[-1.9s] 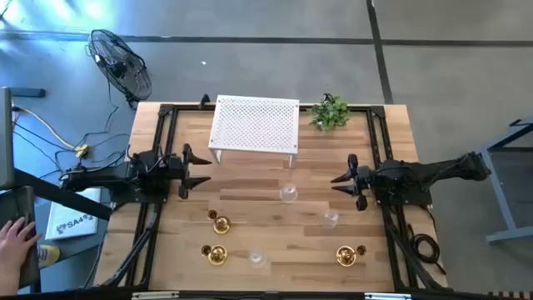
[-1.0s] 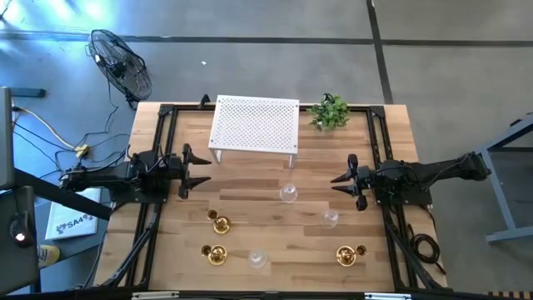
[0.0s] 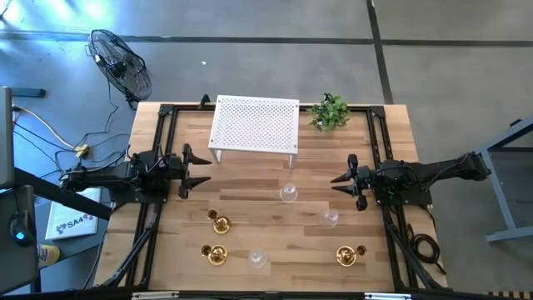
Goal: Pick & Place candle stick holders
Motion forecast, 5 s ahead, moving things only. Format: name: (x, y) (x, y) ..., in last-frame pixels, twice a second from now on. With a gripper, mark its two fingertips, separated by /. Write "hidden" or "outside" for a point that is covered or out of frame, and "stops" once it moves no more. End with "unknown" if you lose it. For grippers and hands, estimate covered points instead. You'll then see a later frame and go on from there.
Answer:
robot's right gripper: (331, 187)/(330, 183) (331, 187)/(330, 183) (331, 187)/(330, 183) (331, 187)/(330, 182) (331, 187)/(330, 182) (331, 180)/(330, 172) (335, 184)/(332, 167) (322, 181)/(322, 163) (304, 188)/(304, 172) (295, 191)/(296, 175) (293, 197)/(293, 182)

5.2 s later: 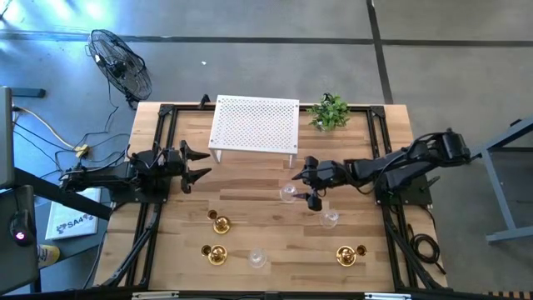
clear glass candle holder: (288, 193) (288, 193) (288, 193) (288, 193) (286, 193) (283, 194) (279, 188) (266, 153) (279, 104) (283, 105) (285, 104)
robot's left gripper: (211, 157)/(212, 170) (211, 157)/(212, 170) (211, 157)/(212, 170) (211, 157)/(212, 170) (211, 158)/(212, 171) (211, 160)/(212, 173) (212, 163)/(211, 176) stops
robot's right gripper: (291, 196)/(291, 181) (291, 197)/(289, 181) (289, 197)/(288, 181) (286, 198)/(285, 183) (282, 195)/(282, 184) (283, 194)/(282, 186) (271, 200)/(270, 192) (260, 154)/(260, 145) (271, 106)/(274, 98) (277, 102)/(281, 96) (281, 97)/(285, 92)

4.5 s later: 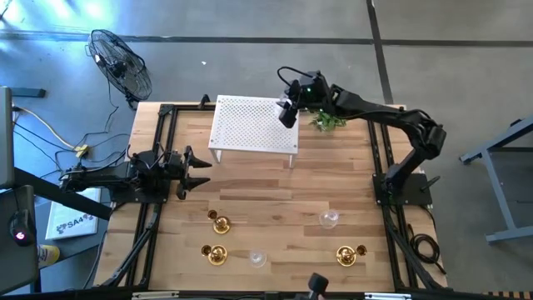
robot's right gripper: (277, 102)/(281, 96) (281, 97)/(285, 92) (279, 101)/(283, 95) (277, 104)/(280, 98) (272, 112)/(279, 97) (278, 99)/(287, 82) (306, 131)/(309, 111) (345, 176)/(341, 160) (353, 202)/(358, 190) (356, 228)/(368, 216) (355, 244)/(369, 232)

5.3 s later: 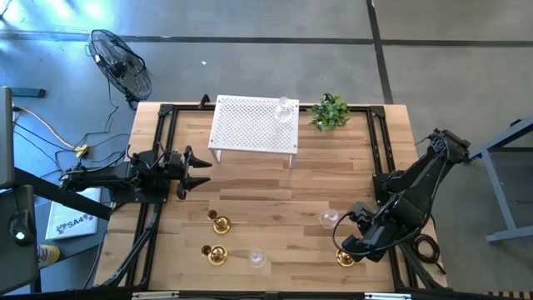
gold candlestick holder: (351, 254) (351, 254) (351, 254) (351, 254) (351, 254) (351, 254) (351, 254) (343, 249) (332, 237) (318, 214) (296, 198)
robot's left gripper: (212, 167)/(211, 180) (212, 167)/(211, 180) (212, 167)/(211, 179) (212, 167)/(211, 179) (212, 167)/(211, 179) (212, 167)/(211, 179) (212, 167)/(211, 180) (212, 167)/(211, 180) (205, 170)/(199, 183) (212, 163)/(207, 177) (240, 162)/(236, 178)
robot's right gripper: (352, 248)/(366, 236) (352, 252)/(365, 240) (353, 258)/(368, 244) (352, 257)/(367, 244) (353, 257)/(366, 246) (356, 255)/(363, 249) (357, 254)/(363, 249) (354, 256)/(359, 250) (340, 243)/(344, 236) (325, 218)/(328, 212) (303, 197)/(304, 189)

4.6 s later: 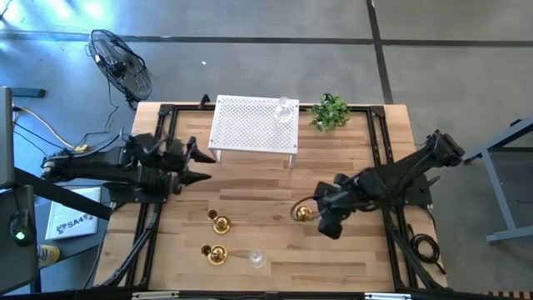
gold candlestick holder: (315, 209) (291, 196) (267, 182) (263, 177) (261, 175) (261, 173) (262, 174) (261, 172) (228, 133) (210, 101) (207, 92)
robot's left gripper: (217, 162)/(214, 176) (244, 164)/(240, 179) (262, 171)/(257, 186) (269, 168)/(266, 183) (266, 173)/(265, 178) (266, 174)/(266, 174) (264, 175)/(264, 175) (259, 169)/(259, 169) (233, 128)/(233, 128) (220, 102)/(220, 102) (217, 94)/(217, 94)
robot's right gripper: (322, 214)/(324, 206) (299, 194)/(299, 186) (284, 186)/(283, 178) (280, 181)/(279, 173) (278, 181)/(278, 173) (278, 182)/(277, 172) (276, 197)/(272, 183) (305, 222)/(300, 211) (308, 218)/(305, 208) (303, 221)/(300, 211) (300, 205)/(299, 196)

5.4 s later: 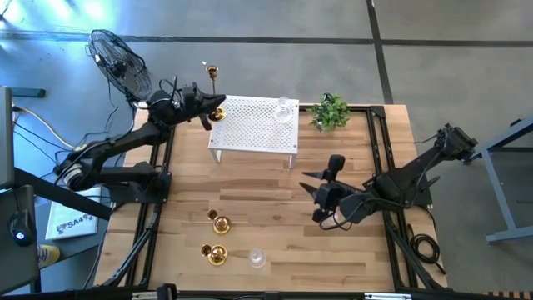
gold candlestick holder: (215, 94) (220, 95) (222, 95) (224, 96) (224, 97) (224, 98) (224, 98) (225, 97) (227, 95) stops
robot's left gripper: (225, 95)/(225, 95) (231, 96)/(231, 96) (232, 96)/(232, 96) (233, 97)/(233, 97) (233, 97)/(233, 97) (237, 105)/(237, 106) (234, 101)/(234, 101) (234, 101)/(234, 101) (233, 92)/(234, 92) (236, 93)/(236, 93) (239, 93)/(239, 93)

